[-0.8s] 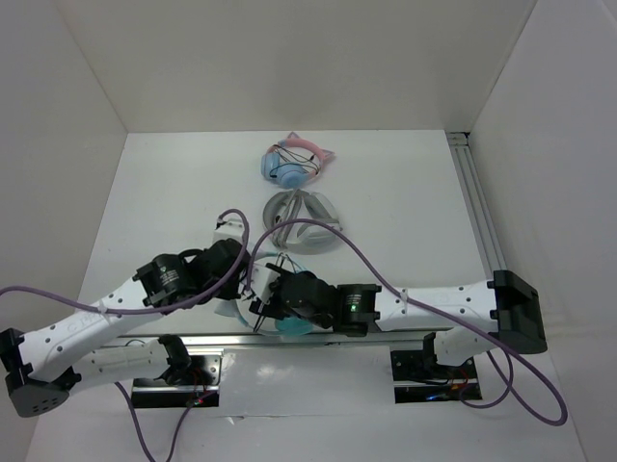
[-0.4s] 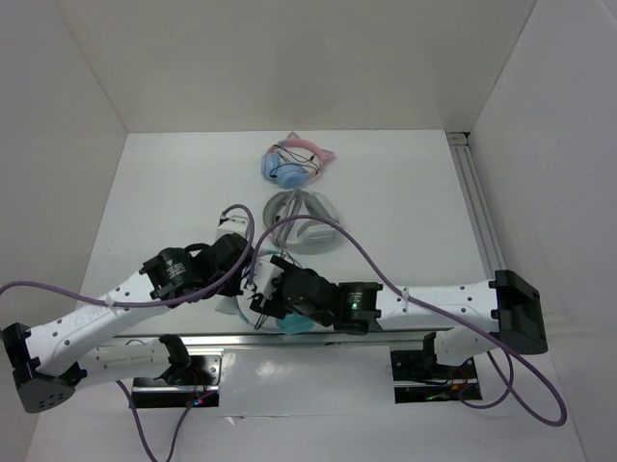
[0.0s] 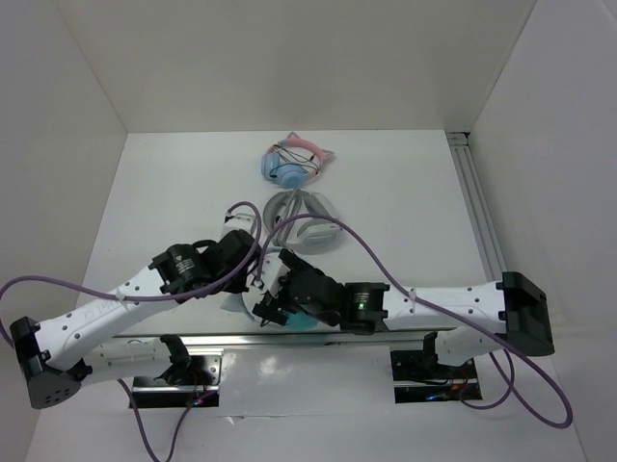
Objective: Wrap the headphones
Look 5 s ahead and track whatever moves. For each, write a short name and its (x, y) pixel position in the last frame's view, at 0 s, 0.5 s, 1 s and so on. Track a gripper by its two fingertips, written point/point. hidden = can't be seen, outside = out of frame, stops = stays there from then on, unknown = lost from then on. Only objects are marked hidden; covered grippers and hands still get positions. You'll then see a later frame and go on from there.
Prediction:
teal cat-ear headphones with black cable: (276, 290) (277, 302) (276, 297) (258, 260) (289, 218) (347, 207) (387, 206) (397, 209) (395, 206) stops
robot's left gripper: (239, 278)/(243, 279) (239, 288)/(244, 289) (237, 285)/(241, 286) (215, 258)/(219, 258) (246, 216)/(250, 216) (307, 196)/(311, 197) (352, 199)/(356, 199) (365, 207)/(369, 207) (358, 205)/(364, 204) (357, 195)/(382, 191) (333, 201)/(371, 209)
robot's right gripper: (261, 301)/(277, 266) (250, 284)/(272, 248) (261, 272)/(287, 237) (286, 259)/(318, 231) (315, 247)/(352, 230) (343, 230)/(382, 220) (350, 234)/(388, 224) (359, 237)/(395, 228) stops

